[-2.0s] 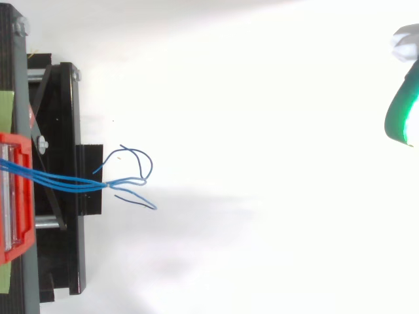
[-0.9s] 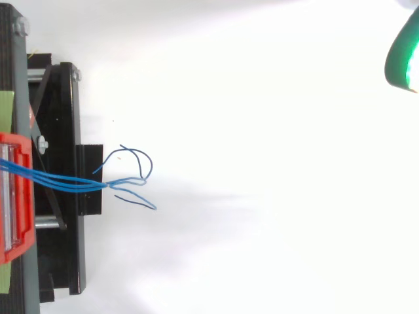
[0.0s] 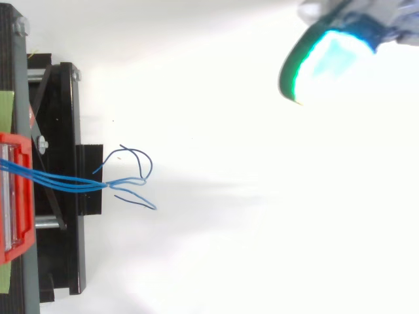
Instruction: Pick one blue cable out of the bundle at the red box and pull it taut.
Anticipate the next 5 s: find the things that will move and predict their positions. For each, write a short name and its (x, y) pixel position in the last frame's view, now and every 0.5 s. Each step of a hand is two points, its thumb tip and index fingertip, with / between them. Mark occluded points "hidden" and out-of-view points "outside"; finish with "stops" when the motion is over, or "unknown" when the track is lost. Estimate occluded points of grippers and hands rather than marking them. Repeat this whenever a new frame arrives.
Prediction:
five-fingered robot hand: (418, 180)/(301, 102) (387, 173)/(257, 101) (329, 178)/(222, 103) (296, 182)/(203, 106) (220, 180)/(148, 125) (179, 185)/(119, 141) (165, 194)/(110, 153) (155, 211)/(102, 170) (145, 228)/(94, 186) (137, 241)/(89, 199) (134, 243)/(92, 202)

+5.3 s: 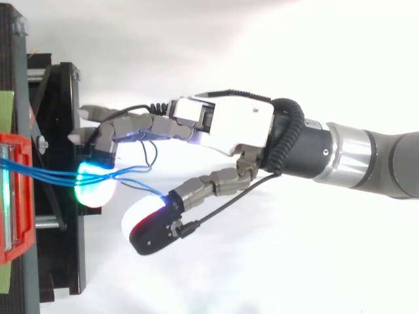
blue cable: (96, 176) (92, 184) (92, 181) (92, 180) (93, 180) (94, 177) (95, 176) (94, 182) (94, 191) (94, 192) (95, 187)
blue cable: (105, 177) (101, 187) (102, 184) (103, 183) (103, 183) (103, 181) (103, 181) (103, 186) (103, 192) (103, 195) (104, 190)
blue cable: (97, 181) (93, 190) (94, 187) (94, 187) (95, 187) (96, 185) (96, 185) (95, 189) (94, 194) (94, 198) (96, 194)
five-fingered robot hand: (132, 244)/(94, 204) (128, 222)/(94, 183) (122, 231)/(87, 190) (118, 229)/(87, 194) (115, 227)/(87, 197) (108, 215)/(84, 198) (105, 208)/(85, 199) (109, 213)/(89, 201) (115, 221)/(92, 203) (113, 241)/(93, 213) (101, 225)/(94, 213)

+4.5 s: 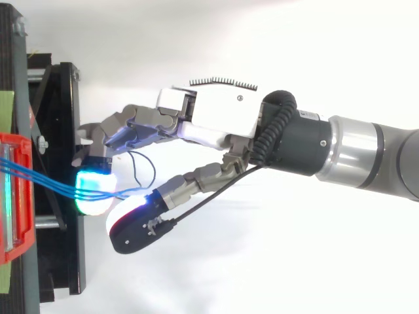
blue cable: (94, 192) (95, 187) (102, 185) (110, 183) (115, 182) (115, 184) (115, 186) (115, 177) (116, 173) stops
blue cable: (103, 195) (104, 190) (111, 190) (118, 189) (122, 189) (122, 190) (121, 191) (121, 179) (123, 175) (125, 177) (126, 178)
blue cable: (94, 198) (96, 194) (103, 193) (110, 192) (115, 192) (115, 193) (115, 194) (115, 182) (116, 178) (117, 181) (118, 182)
five-fingered robot hand: (113, 241)/(93, 213) (101, 225)/(94, 213) (107, 220)/(101, 211) (112, 215)/(108, 210) (118, 217)/(112, 209) (126, 228)/(113, 209) (134, 240)/(114, 209) (133, 213)/(123, 196) (133, 203)/(126, 192) (134, 208)/(126, 194) (137, 210)/(128, 194)

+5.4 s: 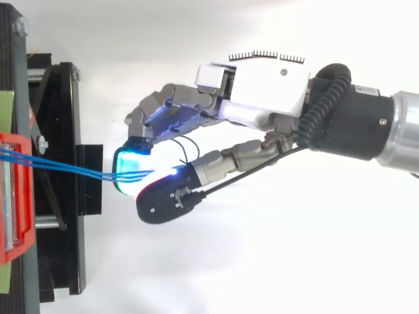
blue cable: (119, 174) (121, 164) (122, 168) (122, 168) (122, 167) (124, 165) (124, 164) (128, 163) (132, 162) (135, 161) (137, 163)
blue cable: (126, 177) (127, 166) (129, 171) (129, 170) (129, 169) (130, 167) (130, 166) (133, 165) (136, 163) (139, 162) (141, 164)
blue cable: (118, 181) (121, 169) (122, 175) (122, 174) (122, 173) (123, 170) (123, 170) (126, 171) (129, 173) (131, 173) (133, 175)
five-fingered robot hand: (139, 211)/(130, 194) (137, 194)/(133, 186) (142, 201)/(134, 186) (142, 200)/(135, 186) (142, 199)/(135, 186) (141, 197)/(135, 185) (143, 198)/(136, 183) (144, 191)/(140, 182) (144, 183)/(144, 180) (145, 180)/(148, 179) (147, 180)/(152, 180)

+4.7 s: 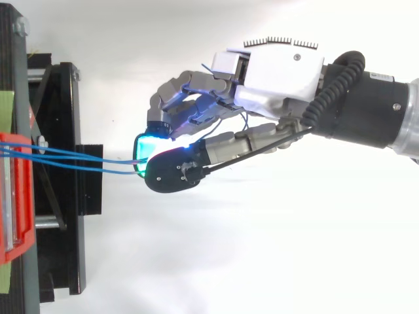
blue cable: (136, 161) (137, 165) (137, 166) (131, 167) (131, 167) (132, 159) (132, 153) (132, 145) (133, 145) (133, 140) (132, 135)
blue cable: (140, 162) (142, 166) (142, 167) (134, 169) (134, 169) (134, 161) (134, 155) (134, 150) (134, 147) (133, 142) (129, 149)
blue cable: (132, 173) (134, 177) (134, 179) (100, 204) (100, 202) (96, 201) (90, 201) (90, 203) stops
five-fingered robot hand: (147, 179)/(150, 179) (148, 181)/(154, 181) (146, 183)/(151, 181) (164, 207)/(147, 181) (156, 201)/(147, 183) (150, 188)/(148, 183) (146, 176)/(149, 182) (142, 165)/(149, 181) (142, 161)/(147, 178) (139, 156)/(142, 169) (137, 151)/(138, 161)

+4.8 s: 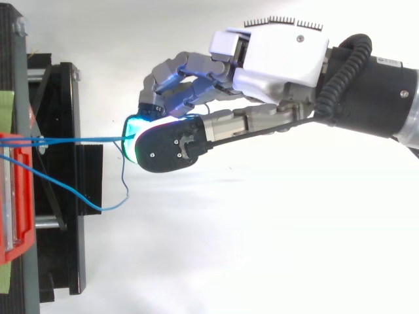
blue cable: (132, 137) (133, 132) (133, 127) (134, 126) (134, 126) (134, 132) (134, 133) (134, 133) (142, 135) (147, 136) (151, 140)
blue cable: (132, 138) (124, 165) (115, 192) (111, 202) (110, 201) (103, 205) (101, 207) (101, 208) (103, 208) (99, 211) (96, 216)
blue cable: (90, 203) (88, 206) (85, 209) (84, 210) (84, 210) (84, 211) (84, 212) (84, 212) (83, 213) (82, 214) (80, 217)
five-fingered robot hand: (137, 153)/(138, 163) (137, 149)/(139, 158) (137, 144)/(139, 153) (135, 137)/(139, 150) (132, 127)/(139, 149) (133, 135)/(140, 151) (128, 143)/(134, 154) (121, 149)/(127, 158) (129, 152)/(141, 156) (138, 155)/(151, 156) (148, 156)/(161, 157)

